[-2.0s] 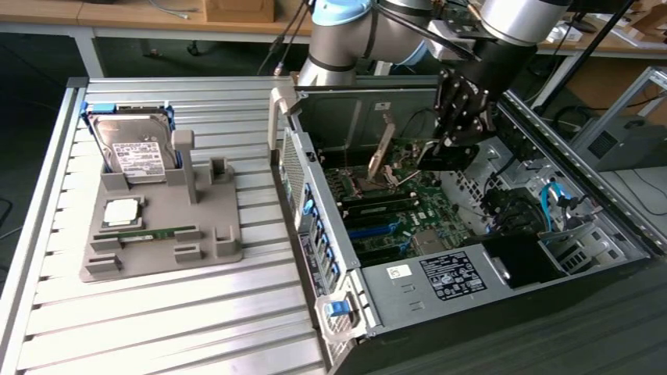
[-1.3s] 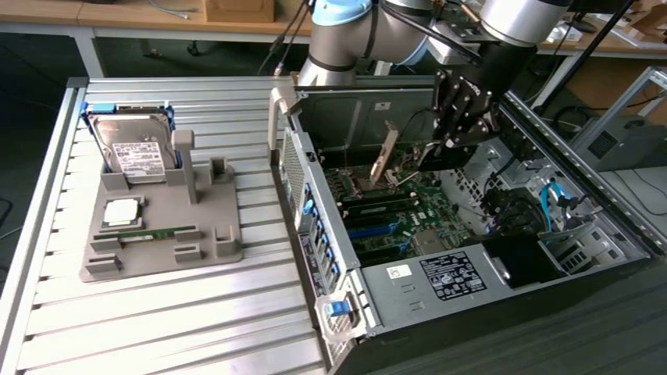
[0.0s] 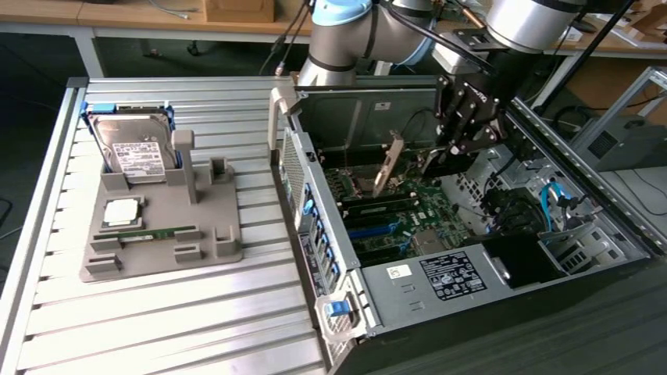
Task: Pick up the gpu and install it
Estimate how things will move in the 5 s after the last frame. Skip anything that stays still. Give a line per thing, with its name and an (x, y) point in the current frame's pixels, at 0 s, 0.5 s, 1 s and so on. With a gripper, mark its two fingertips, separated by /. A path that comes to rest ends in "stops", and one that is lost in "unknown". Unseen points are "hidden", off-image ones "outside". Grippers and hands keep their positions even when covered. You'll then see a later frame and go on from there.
gripper: (438, 151)/(444, 159) (438, 154)/(444, 163) (438, 156)/(444, 165) (437, 158)/(443, 166) (437, 159)/(443, 167) (437, 160)/(442, 168) (436, 161)/(442, 169) stops

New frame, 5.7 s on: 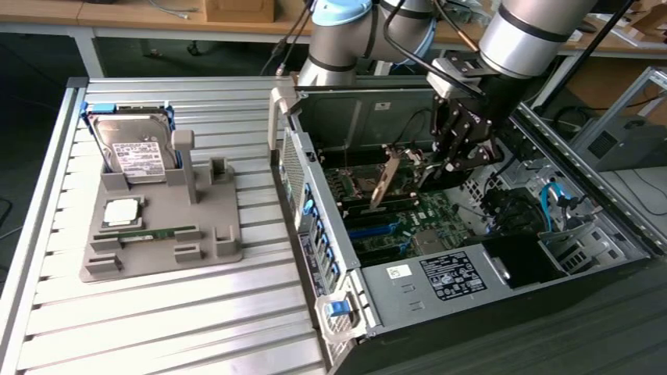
graphics card with metal bracket: (424, 179) (422, 180) (420, 181) (418, 182) (417, 183) (413, 184) (408, 185) (403, 186) (399, 187) stops
gripper: (434, 166)/(439, 175) (432, 167)/(438, 176) (430, 168)/(436, 177) (429, 169)/(434, 177) (427, 170)/(432, 178) (422, 170)/(427, 179) (417, 171)/(422, 180) (412, 172)/(417, 181) (410, 173)/(416, 182) stops

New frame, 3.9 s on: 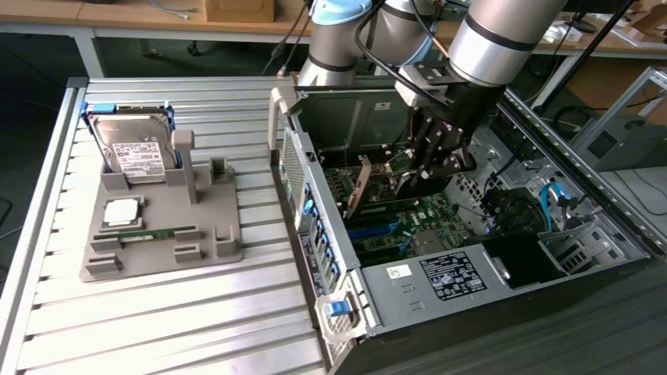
graphics card with metal bracket: (399, 186) (398, 188) (396, 189) (394, 190) (392, 191) (389, 193) (386, 195) (383, 196) (381, 198) stops
gripper: (411, 173)/(416, 182) (409, 175)/(414, 184) (408, 176)/(413, 185) (407, 177)/(412, 186) (405, 179)/(410, 188) (402, 180)/(407, 189) (398, 182)/(403, 191) (396, 184)/(400, 193) (394, 185)/(399, 194) (392, 187)/(396, 196) (390, 190)/(394, 199)

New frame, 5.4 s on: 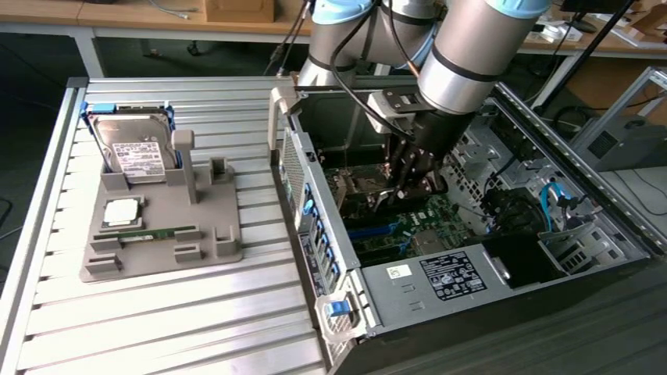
graphics card with metal bracket: (376, 203) (375, 207) (374, 210) (372, 212) (369, 214) (368, 216) stops
gripper: (389, 192)/(393, 201) (389, 195)/(393, 205) (388, 197)/(392, 206) (385, 199)/(389, 208) (381, 201)/(386, 211) (380, 203)/(384, 212) (377, 205)/(382, 214) stops

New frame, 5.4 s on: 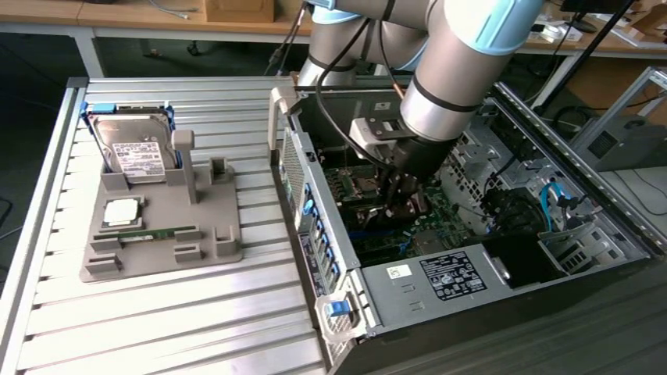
graphics card with metal bracket: (366, 221) (366, 220) (367, 220) (369, 220) (370, 220) (373, 219) (375, 219) stops
gripper: (377, 209)/(381, 219) (377, 209)/(382, 218) (378, 208)/(382, 217) (381, 208)/(385, 217) (382, 208)/(386, 217) (385, 207)/(389, 216) (386, 207)/(391, 216) (390, 207)/(395, 216) stops

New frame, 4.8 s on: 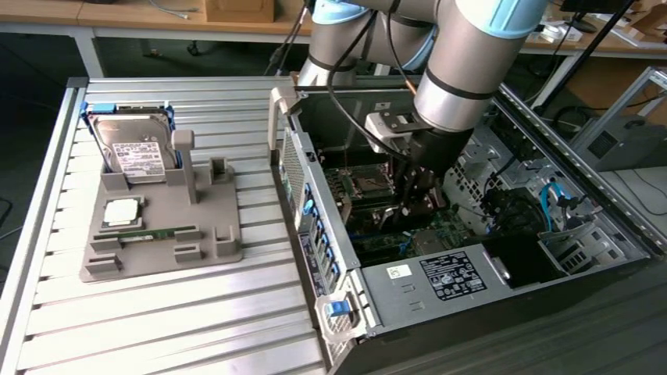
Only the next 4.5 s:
graphics card with metal bracket: (380, 220) (378, 219) (376, 219) (374, 219) (371, 219) (369, 219) stops
gripper: (394, 207)/(398, 216) (393, 209)/(398, 218) (393, 209)/(397, 218) (388, 208)/(392, 217) (385, 206)/(389, 215) (382, 207)/(386, 216) stops

